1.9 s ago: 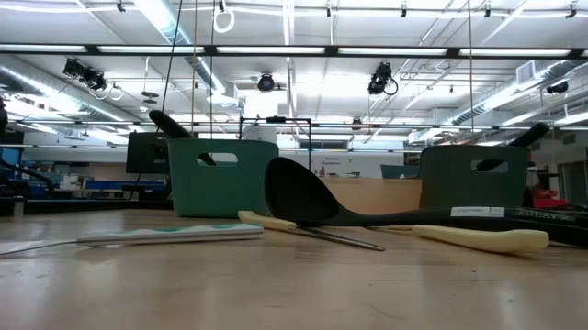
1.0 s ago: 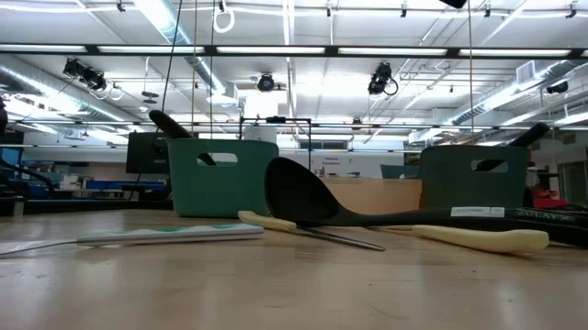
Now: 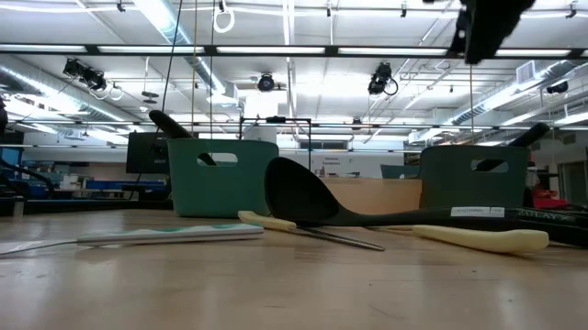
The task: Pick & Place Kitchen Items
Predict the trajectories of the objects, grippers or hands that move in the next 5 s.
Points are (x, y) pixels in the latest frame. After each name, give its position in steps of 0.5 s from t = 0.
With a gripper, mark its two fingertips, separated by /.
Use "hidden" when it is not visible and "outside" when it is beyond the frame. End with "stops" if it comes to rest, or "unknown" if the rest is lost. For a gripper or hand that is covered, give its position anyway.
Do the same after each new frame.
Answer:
robot's right gripper: (472, 65)/(472, 66) (503, 141)/(503, 142) (500, 178)/(501, 178) (503, 183)/(503, 184) (510, 173)/(515, 187) (511, 171)/(519, 191) (509, 178)/(515, 194) (530, 228)/(533, 236) (533, 237)/(536, 242) stops

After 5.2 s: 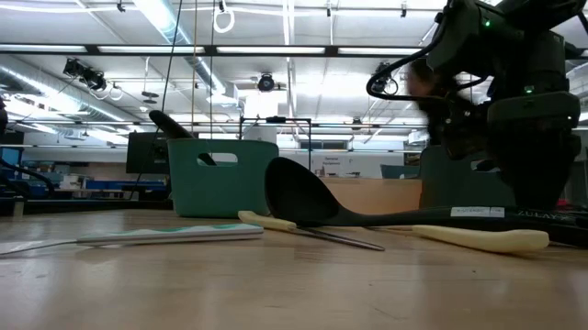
slotted spatula with steel shaft: hidden hidden hidden (527, 180) (501, 151) (477, 113) (458, 88) (437, 76) (418, 77) (412, 84) (420, 92)
robot's right gripper: (534, 239)/(535, 242) (518, 229)/(518, 231) (503, 211)/(503, 215) (449, 169)/(451, 174) (413, 125)/(415, 131) (378, 70)/(381, 77) (359, 38)/(363, 46) (367, 21)/(371, 28) (367, 32)/(371, 37) (375, 32)/(379, 36) (385, 43)/(390, 46)

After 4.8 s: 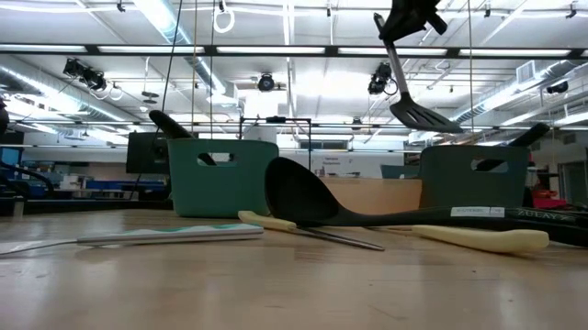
slotted spatula with steel shaft: (413, 88) (431, 99) (433, 102) (428, 105) (428, 114) (429, 125) (432, 132) (435, 124) (425, 112) (421, 111) (421, 122)
robot's right gripper: (381, 39)/(386, 42) (394, 52)/(400, 54) (398, 53)/(403, 55) (395, 51)/(401, 53) (388, 80)/(394, 81) (394, 86)/(400, 87) (401, 87)/(406, 88) (403, 74)/(409, 76) (399, 57)/(404, 59) (398, 56)/(401, 59) (401, 72)/(402, 76)

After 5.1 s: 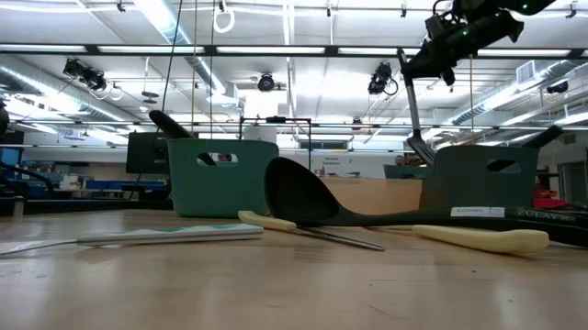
slotted spatula with steel shaft: (422, 125) (428, 126) (435, 133) (438, 139) (427, 157) (411, 181) stops
robot's right gripper: (401, 72)/(403, 76) (410, 73)/(411, 78) (413, 86)/(414, 90) (416, 95)/(418, 99) (417, 105)/(421, 111) (417, 105)/(422, 112) (412, 91)/(415, 94) (407, 74)/(408, 76) (395, 55)/(395, 55) (379, 29)/(379, 29) outside

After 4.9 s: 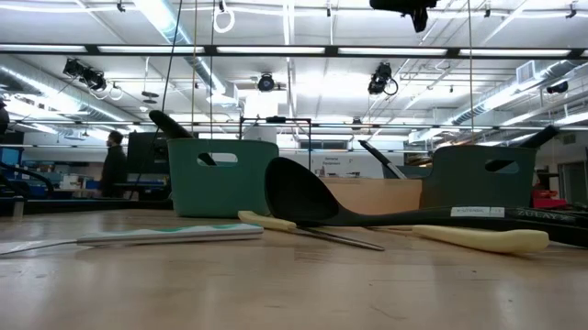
robot's right gripper: (371, 5)/(371, 5) outside outside outside (370, 5)/(370, 7) (408, 20)/(406, 35) (423, 39)/(416, 74) (461, 106)/(450, 133) (472, 130)/(462, 151) (480, 169)/(469, 181) (481, 204)/(471, 206)

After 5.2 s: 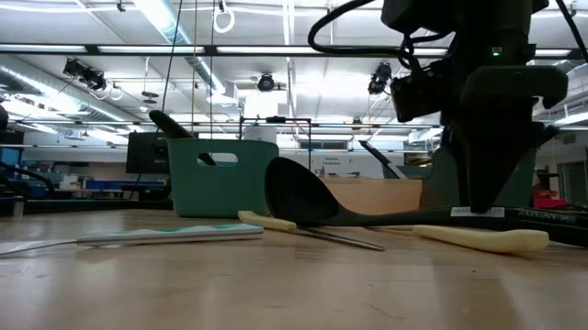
black ladle: (413, 209) (415, 209) (414, 209) (414, 209) (407, 208) stops
cream-handled knife: (303, 230) (303, 230) (303, 230) (303, 230) (293, 230) (281, 231) stops
robot's right gripper: (479, 210)/(470, 210) (477, 227)/(469, 223) (473, 228)/(467, 224) (473, 228)/(467, 224) (472, 227)/(468, 225) (472, 226)/(468, 225) (465, 226)/(460, 223) (467, 241)/(464, 239) (479, 246)/(470, 241) (482, 246)/(475, 243) (486, 247)/(481, 245)

